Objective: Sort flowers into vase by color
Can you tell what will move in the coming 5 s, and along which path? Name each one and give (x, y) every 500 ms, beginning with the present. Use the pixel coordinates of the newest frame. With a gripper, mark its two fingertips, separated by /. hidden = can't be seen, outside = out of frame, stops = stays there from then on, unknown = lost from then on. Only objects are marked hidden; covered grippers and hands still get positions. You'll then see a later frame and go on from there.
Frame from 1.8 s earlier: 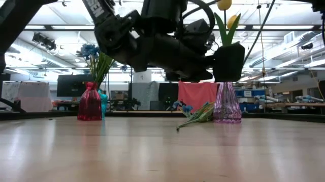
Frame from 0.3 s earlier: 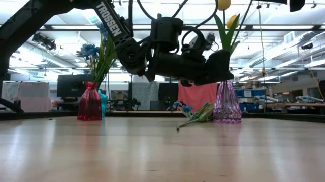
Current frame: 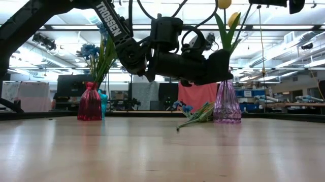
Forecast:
purple glass vase: (227, 98) (227, 98) (227, 98) (228, 98) (229, 97) (230, 93) (229, 92) (228, 91) (228, 92) (238, 85) (251, 89)
yellow tulip: (241, 27) (237, 26) (234, 20) (236, 28) (231, 37) (225, 50) (227, 51) (229, 51) (234, 50) (239, 44) (248, 48)
pair of yellow tulips: (227, 51) (225, 51) (226, 51) (226, 52) (226, 51) (224, 49) (226, 48) (228, 48) (232, 48) (238, 42) (247, 45)
robot's left gripper: (227, 77)/(233, 76) (227, 77)/(233, 76) (227, 78)/(233, 77) (227, 78)/(233, 76) (228, 75)/(234, 74) (228, 69)/(234, 66) (228, 67)/(234, 65) (228, 67)/(234, 65) (230, 69)/(236, 67) (239, 61)/(245, 58) (248, 63)/(255, 59)
robot's right gripper: outside/(249, 0) (239, 12)/(239, 12) outside (236, 9)/(236, 9) (227, 28)/(227, 28) (222, 50)/(222, 50) (226, 56)/(226, 56) (234, 57)/(234, 59) (247, 49)/(247, 56) (261, 43)/(259, 53) (280, 35)/(274, 49)

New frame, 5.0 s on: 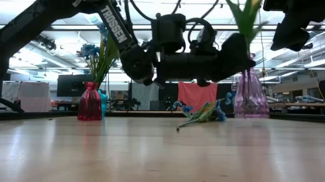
purple glass vase: (251, 89) (253, 95) stops
pair of yellow tulips: (247, 45) (252, 50) stops
robot's left gripper: (248, 63)/(255, 59) (251, 72)/(258, 69) (244, 71)/(258, 66) (208, 67)/(220, 61) (190, 66)/(199, 64) (150, 59)/(155, 56) (161, 73)/(166, 72) (162, 79)/(168, 78) (167, 84)/(173, 83) (179, 95)/(185, 95) (196, 105)/(202, 103)
robot's right gripper: (280, 35)/(274, 49) (281, 32)/(275, 47) (287, 27)/(280, 43) (285, 13)/(275, 28) (279, 2)/(268, 18) (268, 3)/(261, 15) (266, 5)/(259, 17) (265, 6)/(259, 18) (265, 6)/(259, 18) (265, 10)/(258, 20) (267, 18)/(260, 26)

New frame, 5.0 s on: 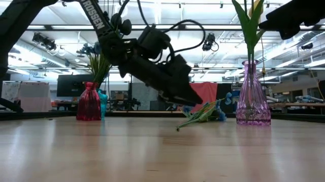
black tulip: (200, 118) (201, 118) (203, 118) (204, 118) (200, 119) (195, 120) (182, 104) (184, 47) (165, 8) (137, 14) (110, 16)
blue flower bunch: (203, 111) (204, 111) (205, 111) (207, 111) (211, 112) (214, 113) (196, 112) stops
robot's left gripper: (196, 105)/(202, 103) (197, 116)/(204, 116) (201, 118)/(207, 118) (206, 111)/(213, 111) (199, 126)/(205, 127) (193, 125)/(196, 127) (180, 109)/(181, 109) (174, 50)/(174, 50) (171, 7)/(171, 7) outside outside
robot's right gripper: (267, 18)/(260, 26) (264, 25)/(258, 33) (264, 27)/(257, 35) (264, 27)/(257, 35) (264, 26)/(257, 34) (264, 25)/(258, 33) (265, 25)/(258, 33) (265, 24)/(258, 32) (266, 23)/(259, 32) (268, 20)/(258, 33) outside/(235, 14)

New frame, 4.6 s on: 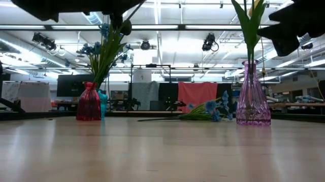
black tulip: (131, 15) (105, 16) (79, 17) (69, 20) (83, 24) (98, 28) (109, 34) (121, 41) (129, 45) (129, 45) (110, 39)
robot's left gripper: outside outside outside outside outside outside outside (148, 13)/(150, 10) (148, 12)/(149, 10) (149, 9)/(149, 9) (118, 1)/(118, 1)
robot's right gripper: (269, 20)/(258, 33) outside/(220, 8) outside outside outside outside outside outside outside outside outside

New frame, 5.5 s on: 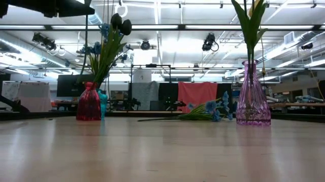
red glass vase: (89, 103) (89, 103) (89, 103) (89, 103) (91, 103) (94, 102) (99, 102) (124, 101) (168, 99) (190, 99) (190, 99)
black tulip: (86, 31) (89, 32) (91, 34) (89, 40) (91, 44) (93, 48) (100, 50) (126, 46) (167, 45) (188, 42) (184, 42)
pair of black tulips: (108, 60) (108, 60) (108, 60) (108, 60) (109, 58) (112, 56) (117, 54) (139, 51) (178, 46) (197, 44) (196, 44)
robot's left gripper: (95, 11)/(95, 10) (89, 4)/(89, 4) (94, 4)/(95, 4) (93, 25)/(93, 25) (94, 40)/(95, 40) (97, 47)/(98, 47) (106, 44)/(106, 43) (130, 41)/(130, 40) (177, 30)/(178, 29) (196, 27)/(197, 25) (185, 25)/(187, 16)

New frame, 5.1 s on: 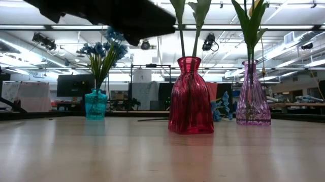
blue flower bunch: (197, 112) (197, 112) (197, 112) (197, 112) (196, 108) (195, 98) hidden hidden hidden hidden hidden
robot's left gripper: (177, 30)/(178, 21) (175, 94)/(177, 95) (183, 107)/(186, 107) (181, 113)/(185, 114) (176, 121)/(180, 122) (181, 106)/(181, 106) outside outside outside outside outside

